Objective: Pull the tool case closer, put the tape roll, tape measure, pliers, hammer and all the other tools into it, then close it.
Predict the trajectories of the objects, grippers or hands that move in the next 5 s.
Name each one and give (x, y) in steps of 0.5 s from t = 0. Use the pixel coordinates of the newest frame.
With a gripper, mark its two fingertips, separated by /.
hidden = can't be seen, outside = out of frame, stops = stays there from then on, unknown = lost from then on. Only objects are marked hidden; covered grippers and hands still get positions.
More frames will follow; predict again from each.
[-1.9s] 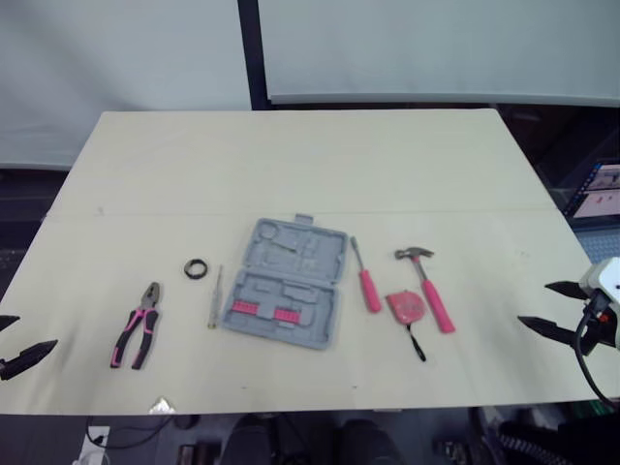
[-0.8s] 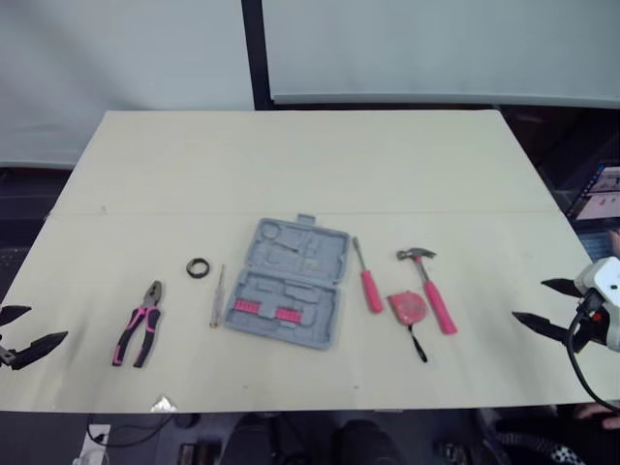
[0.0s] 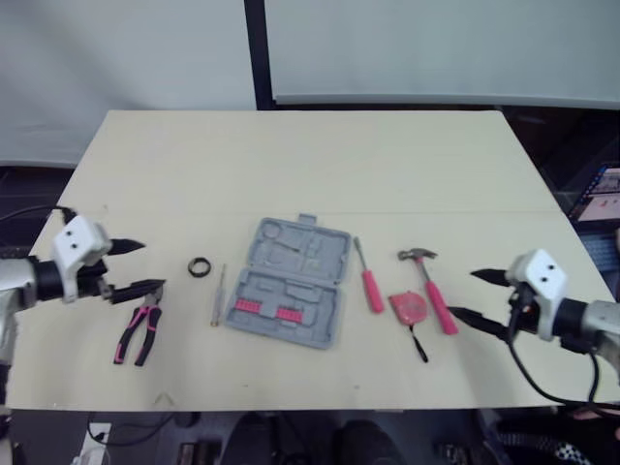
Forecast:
gray tool case: (288, 283) (288, 283) (288, 283) (288, 283) (289, 284) (294, 296) (299, 342) (301, 363) stops
left gripper: (146, 245)/(167, 281) (201, 255)/(203, 269) (238, 262)/(230, 263) (248, 264)/(242, 265) (250, 264)/(243, 266) (254, 281)/(246, 284) (252, 331)/(243, 334) (252, 351)/(244, 355) (252, 353)/(243, 357) (253, 356)/(245, 360) (171, 350)/(178, 356)
right gripper: (470, 273)/(447, 308) (410, 282)/(397, 298) (369, 288)/(362, 292) (358, 290)/(351, 294) (353, 286)/(344, 289) (348, 292)/(339, 295) (353, 330)/(345, 333) (358, 348)/(350, 352) (358, 351)/(351, 355) (360, 352)/(352, 356) (440, 340)/(424, 350)

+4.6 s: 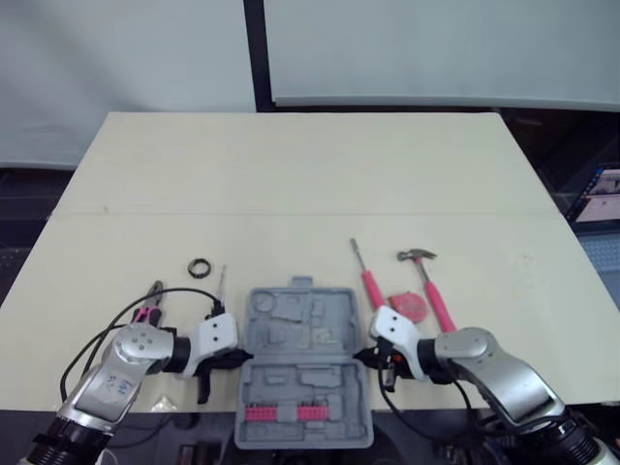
left gripper: (254, 357)/(245, 360) (150, 348)/(162, 355) (47, 340)/(78, 349) (24, 322)/(61, 338) (96, 288)/(110, 323) (166, 262)/(157, 303) (193, 260)/(171, 303) (200, 266)/(177, 304) (201, 273)/(187, 296) (201, 275)/(195, 284) (208, 266)/(204, 274)
right gripper: (360, 352)/(353, 356) (461, 338)/(442, 349) (561, 323)/(531, 343) (590, 309)/(556, 332) (490, 277)/(466, 311) (391, 272)/(376, 316) (384, 286)/(369, 332) (387, 291)/(372, 340) (383, 292)/(368, 342) (385, 295)/(370, 344) (384, 301)/(369, 349)

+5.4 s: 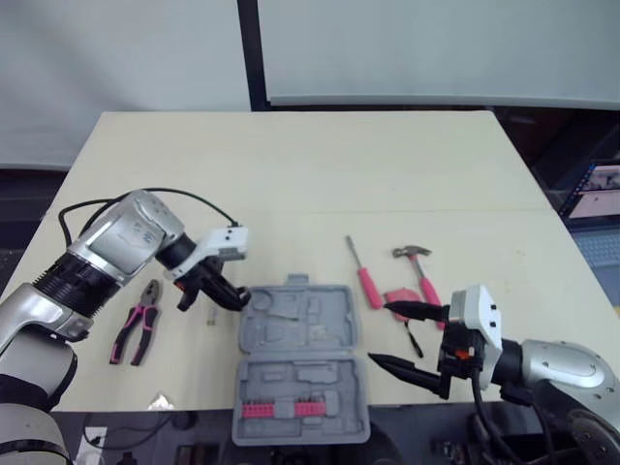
black tape roll: (241, 296) (251, 298) (258, 300) (257, 301) (259, 300) (261, 300) (260, 300) (259, 301) (257, 302) (254, 304) (252, 306)
pink and black pliers: (139, 326) (139, 326) (139, 326) (139, 326) (139, 326) hidden hidden hidden hidden hidden (129, 336)
left gripper: (244, 301)/(239, 309) (254, 301)/(249, 308) (261, 297)/(256, 306) (253, 275)/(251, 296) (258, 271)/(259, 295) (271, 284)/(272, 298) (273, 291)/(272, 302) (267, 291)/(268, 303) (250, 286)/(255, 302) (219, 291)/(229, 322) (188, 296)/(202, 343)
right gripper: (383, 306)/(367, 354) (383, 307)/(367, 354) (383, 307)/(366, 353) (385, 305)/(367, 351) (386, 300)/(369, 345) (387, 295)/(372, 340) (390, 295)/(374, 339) (395, 292)/(379, 335) (414, 294)/(394, 334) (443, 303)/(419, 338) (473, 313)/(443, 342)

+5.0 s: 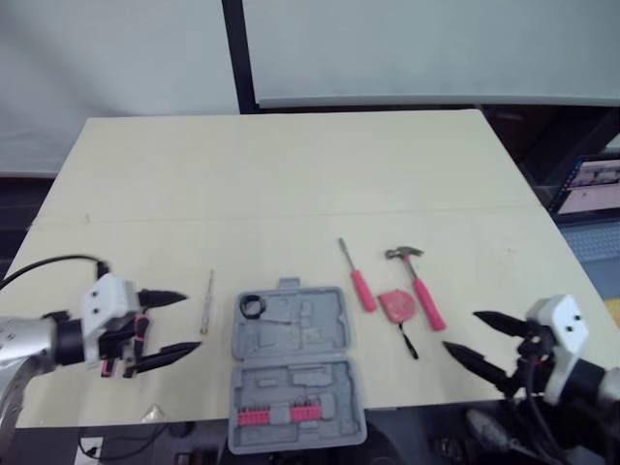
pink tape measure: (396, 306) (396, 306) (396, 306) (396, 306) (397, 321) (399, 357) (398, 381) (396, 391) stops
left gripper: (188, 296)/(202, 343) (272, 296)/(272, 350) (307, 297)/(300, 354) (310, 299)/(302, 356) (309, 304)/(299, 361) (310, 327)/(298, 387) (314, 345)/(299, 408) (314, 348)/(298, 411) (310, 348)/(294, 412) (305, 353)/(289, 418) (305, 358)/(290, 424)
right gripper: (473, 313)/(443, 342) (433, 324)/(400, 345) (414, 331)/(386, 341) (409, 334)/(394, 338) (404, 348)/(397, 351) (407, 381)/(400, 384) (405, 405)/(398, 408) (410, 410)/(395, 424) (422, 376)/(416, 422) (413, 363)/(419, 421) (396, 364)/(402, 420)

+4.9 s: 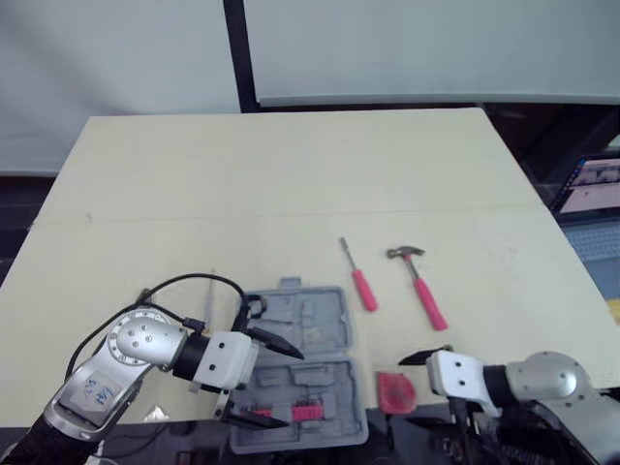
pink tape measure: (396, 393) (396, 393) (396, 390) (371, 352) (347, 316) (332, 306) (326, 305) (323, 302) (321, 301) (321, 302) (319, 308)
left gripper: (305, 358)/(290, 424) (305, 356)/(292, 422) (305, 354)/(291, 419) (280, 330)/(269, 389) (257, 308)/(248, 360) (252, 296)/(246, 347) (253, 292)/(249, 342) (258, 287)/(254, 337) (263, 283)/(260, 332) (262, 281)/(260, 330) (261, 276)/(260, 325)
right gripper: (397, 363)/(404, 419) (391, 367)/(396, 420) (387, 361)/(385, 411) (363, 326)/(361, 371) (341, 295)/(338, 334) (329, 289)/(325, 323) (323, 289)/(319, 323) (319, 290)/(315, 318) (316, 281)/(312, 302) (316, 283)/(310, 302) (315, 288)/(308, 305)

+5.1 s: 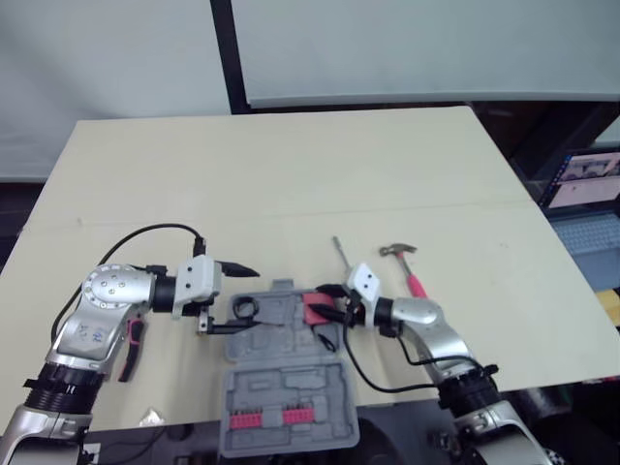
pink and black pliers: (129, 336) (129, 336) (123, 341) (119, 344) (119, 344) (120, 343) (132, 339) (185, 331) (238, 324) (274, 319) (286, 315)
left gripper: (261, 275)/(260, 324) (156, 299)/(184, 328) (88, 325)/(123, 342) (61, 339)/(99, 348) (96, 333)/(132, 342) (114, 329)/(150, 338) (129, 326)/(160, 335) (188, 319)/(207, 334) (247, 311)/(254, 333) (285, 307)/(288, 330) (299, 303)/(303, 326)
right gripper: (315, 289)/(307, 305) (425, 269)/(407, 305) (484, 261)/(463, 295) (481, 261)/(465, 299) (384, 270)/(384, 324) (345, 274)/(352, 333) (343, 274)/(349, 332) (334, 276)/(338, 332) (324, 279)/(326, 331) (315, 282)/(316, 332) (311, 290)/(311, 330)

